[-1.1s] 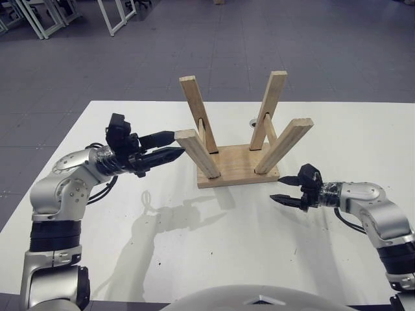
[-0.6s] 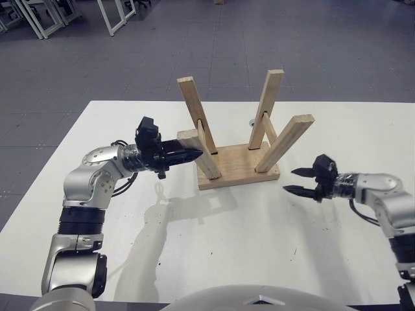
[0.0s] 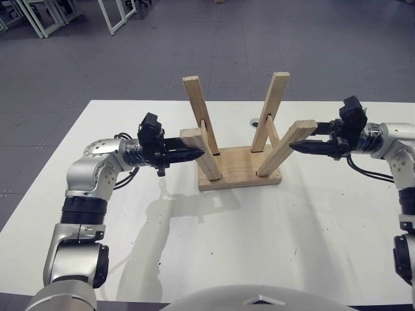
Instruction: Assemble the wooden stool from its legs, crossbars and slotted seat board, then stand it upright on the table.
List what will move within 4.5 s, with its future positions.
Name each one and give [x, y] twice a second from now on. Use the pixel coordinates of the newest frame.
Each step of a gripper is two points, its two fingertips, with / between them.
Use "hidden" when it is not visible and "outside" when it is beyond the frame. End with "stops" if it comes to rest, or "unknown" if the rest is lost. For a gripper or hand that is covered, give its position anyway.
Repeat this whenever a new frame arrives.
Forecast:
wooden stool: [243, 141] [252, 187] [248, 179] [248, 179] [249, 178] [248, 172] [244, 141] [238, 108] [239, 114] [240, 120]
left gripper: [198, 140]/[205, 152] [192, 148]/[197, 160] [186, 139]/[191, 139] [172, 161]/[177, 172] [192, 201]/[198, 224] [200, 191]/[205, 208] [189, 137]/[194, 135] [177, 81]/[187, 64] [164, 102]/[185, 93] [151, 124]/[184, 122]
right gripper: [298, 129]/[289, 145] [313, 141]/[307, 149] [300, 135]/[298, 129] [313, 157]/[314, 158] [308, 191]/[304, 206] [299, 188]/[292, 204] [297, 143]/[293, 142] [296, 96]/[289, 80] [309, 116]/[293, 109] [322, 137]/[297, 137]

